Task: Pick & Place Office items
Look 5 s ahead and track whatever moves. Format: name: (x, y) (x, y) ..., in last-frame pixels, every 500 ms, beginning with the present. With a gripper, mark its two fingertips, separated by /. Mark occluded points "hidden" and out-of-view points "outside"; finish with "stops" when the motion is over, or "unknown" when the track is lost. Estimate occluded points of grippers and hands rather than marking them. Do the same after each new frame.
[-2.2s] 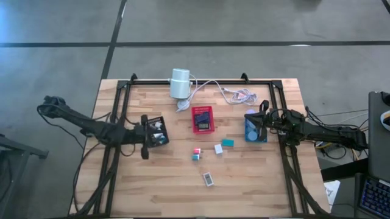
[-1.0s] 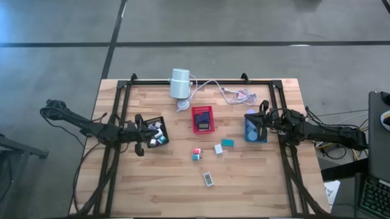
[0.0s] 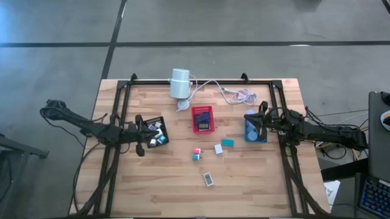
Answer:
teal rectangular box: (227, 142) (227, 142) (227, 142) (227, 142) (227, 142) (227, 142) (227, 142) (227, 141) (232, 134) (243, 124) (245, 124)
robot's right gripper: (244, 116)/(244, 116) (241, 118)/(241, 118) (241, 116)/(241, 116) (242, 115)/(242, 115) (233, 135)/(234, 131) (229, 148)/(229, 137) (229, 150)/(229, 140) (228, 145)/(228, 140) (220, 138)/(220, 132) (241, 130)/(240, 124) (246, 131)/(245, 125)

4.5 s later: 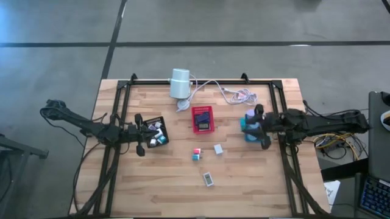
teal rectangular box: (243, 124) (245, 124) (247, 125) (247, 123) (247, 121) (246, 120) (234, 111) (208, 116) hidden hidden hidden
robot's left gripper: (159, 132)/(159, 132) (159, 132)/(159, 132) (159, 132)/(159, 133) (159, 132)/(159, 132) (157, 126)/(157, 126) (157, 122)/(157, 122) stops
robot's right gripper: (241, 130)/(240, 124) (246, 131)/(245, 125) (246, 130)/(245, 124) (244, 128)/(244, 122) (243, 125)/(244, 119) (243, 125)/(243, 119) (233, 116)/(234, 111) (210, 121)/(211, 115) (207, 122)/(207, 117) (206, 125)/(206, 119) (206, 120)/(207, 112)

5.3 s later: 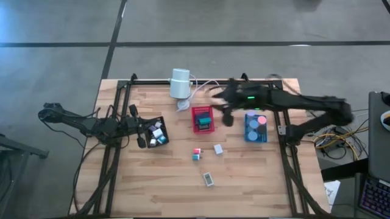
robot's left gripper: (157, 121)/(157, 121) (157, 121)/(157, 121) (157, 120)/(157, 120) (156, 117)/(156, 117) (156, 118)/(156, 118) (156, 118)/(156, 118) (157, 120)/(157, 120) (158, 121)/(158, 121) (159, 120)/(159, 120) (170, 127)/(170, 127) (195, 149)/(196, 149)
robot's right gripper: (209, 106)/(210, 98) (242, 114)/(242, 113) (250, 119)/(250, 119) (250, 120)/(250, 120) (250, 120)/(250, 120) (250, 119)/(250, 119) (250, 119)/(250, 119) (245, 118)/(245, 118) stops

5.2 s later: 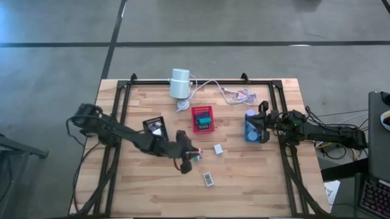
teal and white charger: (196, 157) (196, 157) (196, 157) (196, 157) (196, 157) (196, 155) (191, 151) (184, 146) (172, 136) (156, 120) (152, 128)
pink and white charger: (197, 151) (197, 151) (197, 151) (197, 151) (198, 150) (199, 147) (197, 145) (196, 142) stops
robot's left gripper: (199, 151)/(200, 155) (196, 154)/(201, 163) (192, 154)/(198, 163) (193, 154)/(199, 163) (194, 153)/(201, 162) (196, 154)/(198, 159) (196, 157)/(198, 161) (196, 157)/(197, 161) (175, 134)/(176, 140) (157, 117)/(158, 122) (154, 130)/(154, 134)

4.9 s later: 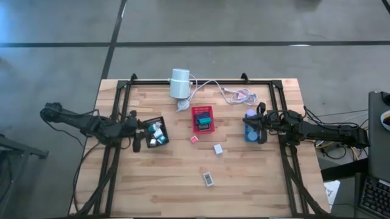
teal and white charger: (152, 128) (151, 131) (151, 134) (151, 135) (151, 135) hidden (150, 136) stops
robot's left gripper: (154, 127)/(155, 131) (152, 131)/(153, 135) (151, 134)/(152, 137) (151, 133)/(154, 138) (159, 132)/(161, 140) (168, 137)/(168, 139) (163, 129)/(163, 129) (161, 128)/(161, 128) (161, 132)/(161, 133) (161, 133)/(161, 133) (156, 131)/(156, 131)

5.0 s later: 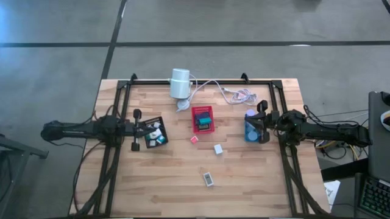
robot's left gripper: (156, 131)/(156, 131) (153, 131)/(153, 131) (153, 127)/(153, 127) (153, 126)/(153, 126) (153, 125)/(153, 125) (153, 126)/(153, 126) (151, 121)/(151, 121) stops
robot's right gripper: (245, 118)/(245, 118) (243, 119)/(243, 119) (242, 120)/(242, 120) (242, 119)/(242, 119) (241, 119)/(241, 119) (241, 120)/(241, 120) (241, 120)/(241, 120) (241, 121)/(241, 121) (240, 125)/(240, 125) (241, 125)/(241, 125) (230, 129)/(230, 129)

